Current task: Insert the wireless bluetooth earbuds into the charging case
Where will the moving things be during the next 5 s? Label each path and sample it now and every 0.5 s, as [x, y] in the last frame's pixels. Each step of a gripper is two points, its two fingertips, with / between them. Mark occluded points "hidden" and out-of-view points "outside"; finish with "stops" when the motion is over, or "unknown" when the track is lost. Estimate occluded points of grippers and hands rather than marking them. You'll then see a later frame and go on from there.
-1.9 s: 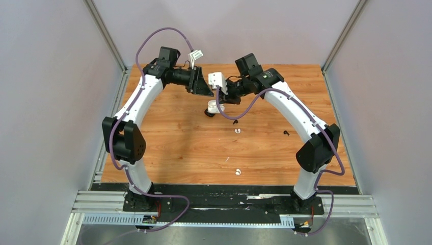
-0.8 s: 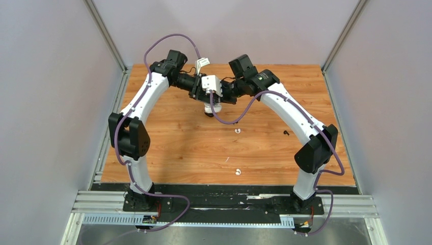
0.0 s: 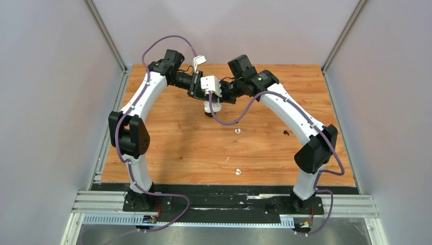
white charging case: [213, 106] [213, 106] [209, 101] [207, 109] [206, 112] [206, 113] [205, 113] [205, 114] [205, 114] [206, 116] [213, 111]
white earbud: [238, 131] [238, 131] [238, 131] [238, 131] [238, 131] [238, 131] [238, 131] [238, 131] hidden [232, 112] [211, 105]
robot's left gripper: [213, 100]/[214, 100] [213, 99]/[214, 99] [208, 93]/[209, 95] [206, 102]/[207, 103] [205, 107]/[205, 107] [204, 106]/[204, 106] [203, 108]/[203, 108] [203, 109]/[203, 109] [203, 109]/[203, 109] [204, 110]/[204, 110] [212, 105]/[212, 105]
robot's right gripper: [215, 102]/[215, 100] [215, 101]/[215, 97] [226, 90]/[228, 81] [243, 128]/[246, 124] [241, 162]/[240, 157] [244, 150]/[244, 147] [239, 136]/[239, 132] [238, 134]/[237, 130] [237, 131]/[237, 128] [234, 115]/[233, 114] [214, 103]/[214, 102]

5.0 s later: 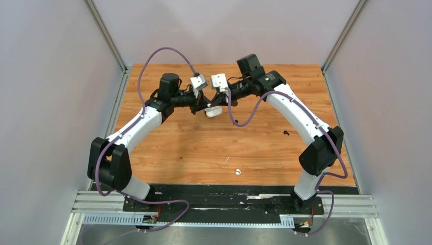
robot's right gripper: [212, 105]/[212, 104] [209, 110]/[209, 109] [209, 107]/[208, 106] [210, 108]/[209, 108] [209, 110]/[209, 109] [209, 112]/[208, 109] [209, 113]/[208, 108] [210, 110]/[210, 104] [210, 110]/[210, 103] [213, 105]/[214, 95] [214, 108]/[218, 91]

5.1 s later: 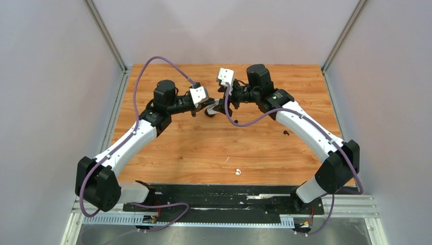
white charging case: [214, 108] [213, 108] [214, 109] [215, 110] [214, 111] [214, 110] [214, 110] [214, 108] [212, 108] [207, 114] [206, 116]
robot's left gripper: [215, 101]/[215, 101] [215, 101]/[215, 101] [215, 103]/[215, 103] [216, 104]/[216, 104] [216, 104]/[216, 104] [216, 104]/[216, 104] [215, 103]/[215, 103] [214, 102]/[214, 102] [211, 102]/[211, 102] [205, 110]/[205, 110] [204, 112]/[204, 112]
robot's right gripper: [213, 109]/[218, 91] [212, 111]/[216, 94] [214, 106]/[220, 92] [213, 108]/[218, 93] [213, 110]/[217, 95] [212, 110]/[216, 96] [212, 107]/[216, 95] [213, 101]/[218, 88] [231, 127]/[234, 116] [242, 171]/[240, 164] [241, 177]/[238, 172]

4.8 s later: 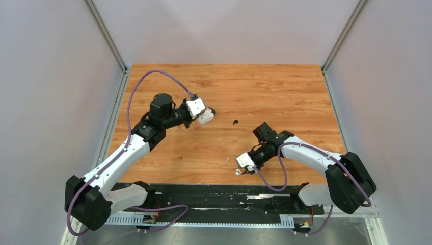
robot's right gripper: [242, 174]/[238, 169] [240, 178]/[237, 174] [240, 177]/[237, 173] [240, 176]/[236, 172] [237, 172]/[234, 169] [236, 170]/[233, 168] [232, 167]/[229, 163] [231, 168]/[228, 164] [232, 170]/[228, 166] stops

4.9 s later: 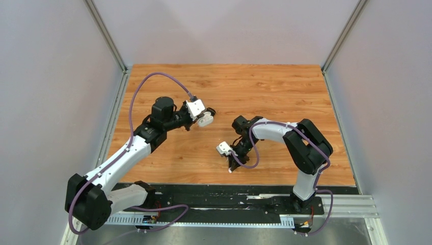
white charging case: [206, 119] [207, 119] [209, 118] [211, 116] [211, 116] [211, 116] [211, 115] [211, 114] [212, 111] [213, 103] [216, 96]
white earbud: [230, 171] [230, 155] [227, 134] [221, 109] hidden hidden hidden hidden hidden hidden hidden
robot's left gripper: [204, 114]/[204, 114] [205, 115]/[205, 115] [208, 110]/[208, 110] [211, 110]/[211, 110] [212, 110]/[212, 110] [212, 109]/[212, 109] [211, 109]/[211, 109] [211, 107]/[211, 107] [211, 107]/[211, 107] [213, 98]/[213, 98] [216, 91]/[216, 91]
robot's right gripper: [231, 171]/[230, 169] [229, 167]/[228, 166] [230, 130]/[230, 129] [219, 107]/[219, 106] [214, 111]/[214, 110] [213, 112]/[213, 111] [214, 111]/[214, 110] [215, 112]/[215, 111] [219, 106]/[220, 96] [225, 101]/[228, 91] [221, 98]/[221, 93]

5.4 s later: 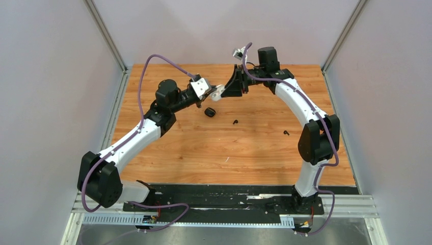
white charging case: [217, 93] [217, 94] [217, 94] [219, 92] [228, 100] [244, 109] [257, 116] stops
black charging case: [210, 112] [210, 112] [210, 112] [210, 112] [210, 112] [210, 112] [210, 112] [210, 112] [210, 112] [210, 106] [210, 100]
robot's left gripper: [217, 88]/[217, 88] [217, 87]/[217, 87] [211, 66]/[221, 80] [220, 93]/[224, 104] [210, 90]/[217, 105] [189, 100]/[202, 105] [185, 110]/[198, 111] [177, 108]/[189, 106] [171, 110]/[183, 107] [173, 111]/[184, 107] [189, 109]/[196, 106]
robot's right gripper: [221, 95]/[221, 93] [221, 95]/[221, 93] [221, 95]/[221, 94] [222, 91]/[223, 91] [232, 93]/[233, 93] [254, 110]/[257, 112] [263, 109]/[273, 113] [225, 109]/[233, 104] [212, 116]/[220, 107] [209, 116]/[211, 113] [214, 114]/[217, 108]

